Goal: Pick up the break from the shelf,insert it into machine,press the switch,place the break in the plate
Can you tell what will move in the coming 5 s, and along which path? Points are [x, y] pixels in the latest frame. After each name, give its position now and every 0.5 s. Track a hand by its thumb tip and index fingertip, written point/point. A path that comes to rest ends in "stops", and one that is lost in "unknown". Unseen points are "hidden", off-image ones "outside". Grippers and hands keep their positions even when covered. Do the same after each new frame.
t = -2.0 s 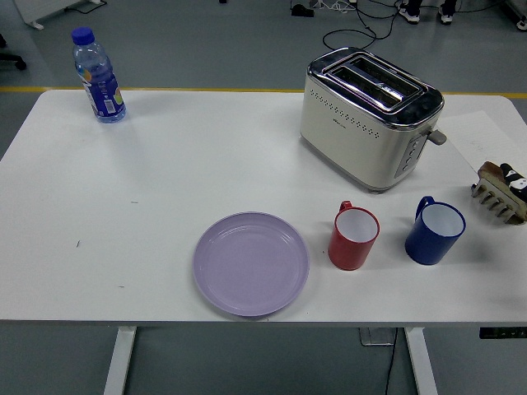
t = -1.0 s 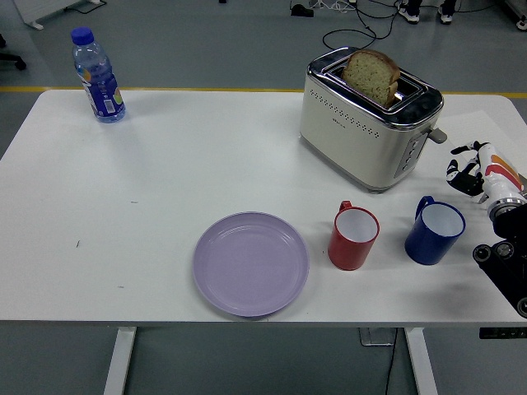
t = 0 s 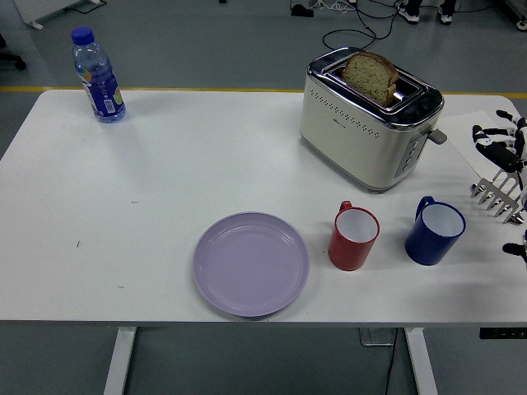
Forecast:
slice of bread: [368, 87] [368, 87] [368, 87] [368, 87] [368, 87] [368, 87] [368, 87] [368, 87] [366, 84] [359, 61] [359, 32]
right robot hand: [476, 128]/[497, 113] [452, 93]/[475, 68] [407, 74]/[428, 36] [369, 72]/[384, 27] [364, 72]/[376, 29] [370, 72]/[386, 35] [363, 79]/[376, 47] [366, 80]/[378, 57] [363, 74]/[374, 56] [355, 48]/[363, 33] [360, 11]/[370, 6]

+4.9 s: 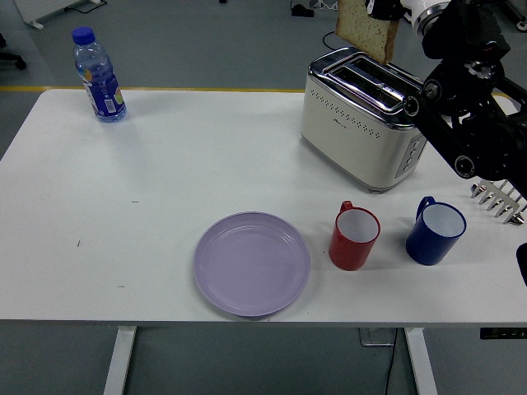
slice of bread: [368, 22] [325, 70] [278, 168] [249, 238] [245, 249] [248, 251] [253, 249] stops
right robot hand: [367, 2]/[377, 0] [331, 47]/[342, 29] [284, 142]/[295, 120] [254, 211]/[263, 190] [250, 222]/[259, 203] [255, 224]/[264, 206] [257, 225]/[264, 204] [257, 223]/[255, 195] [257, 204]/[251, 159] [282, 128]/[278, 78] [427, 26]/[433, 7]

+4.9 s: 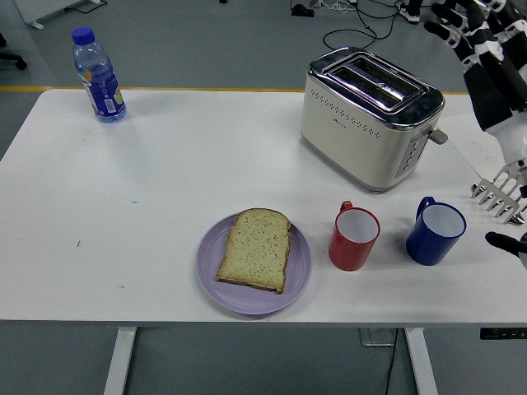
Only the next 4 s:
robot's right hand: [463, 0] outside outside outside outside outside outside outside unknown

